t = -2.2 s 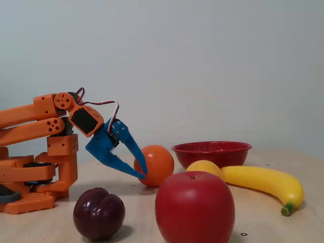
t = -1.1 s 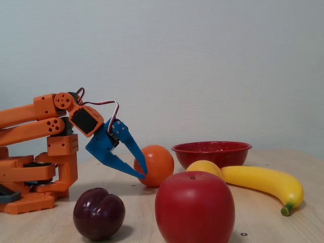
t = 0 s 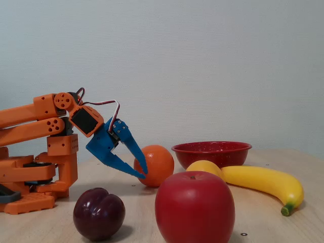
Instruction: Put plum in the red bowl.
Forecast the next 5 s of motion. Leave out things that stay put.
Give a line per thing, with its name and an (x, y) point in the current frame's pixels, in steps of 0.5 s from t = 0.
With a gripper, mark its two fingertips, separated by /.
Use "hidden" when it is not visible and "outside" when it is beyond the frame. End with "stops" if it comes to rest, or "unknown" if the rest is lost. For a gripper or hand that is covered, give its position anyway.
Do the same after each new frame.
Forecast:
gripper: (138, 195)/(138, 195) (136, 185)/(136, 185) (144, 158)/(144, 158) (126, 154)/(126, 154) (96, 158)/(97, 158) (80, 171)/(131, 168) (46, 175)/(103, 172) (47, 192)/(106, 190) (53, 201)/(111, 199) (54, 209)/(119, 207) (61, 213)/(131, 209)

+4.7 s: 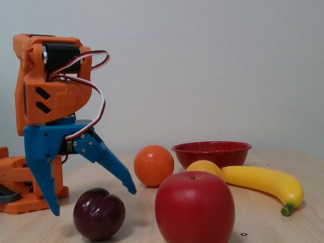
dark purple plum: (99, 214) (99, 214) (99, 214) (99, 214) (99, 214) (98, 215) (97, 215) (97, 205) (109, 175) (128, 136) (177, 109)
gripper: (60, 209)/(129, 206) (61, 218)/(131, 214) (71, 226)/(140, 221) (73, 230)/(141, 224) (72, 232)/(136, 227) (73, 234)/(126, 229) (73, 235)/(125, 230) (75, 231)/(127, 224) (71, 204)/(123, 200) (102, 158)/(153, 154) (159, 128)/(201, 120)

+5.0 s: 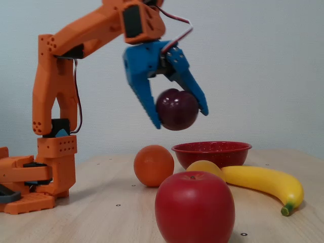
dark purple plum: (177, 109) (211, 97) (216, 107) (214, 121) (208, 141) (205, 153) (199, 156) (195, 158) stops
gripper: (159, 128)/(201, 120) (203, 113)/(231, 100) (218, 117)/(235, 102) (211, 133)/(226, 120) (203, 155)/(218, 145) (193, 162)/(205, 156) (195, 155)/(209, 147) (196, 156)/(207, 149) (201, 137)/(205, 133) (204, 121)/(204, 121) (200, 110)/(200, 110)

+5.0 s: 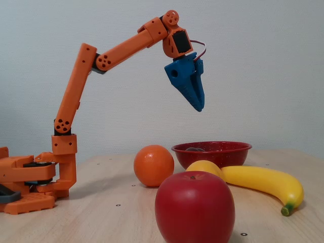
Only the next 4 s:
gripper: (200, 110)/(200, 110) (190, 107)/(190, 107) (169, 117)/(169, 117) (143, 134)/(143, 134) (132, 155)/(132, 155) (128, 175)/(128, 175) (141, 185)/(141, 185) (150, 186)/(150, 186) (150, 186)/(150, 186)

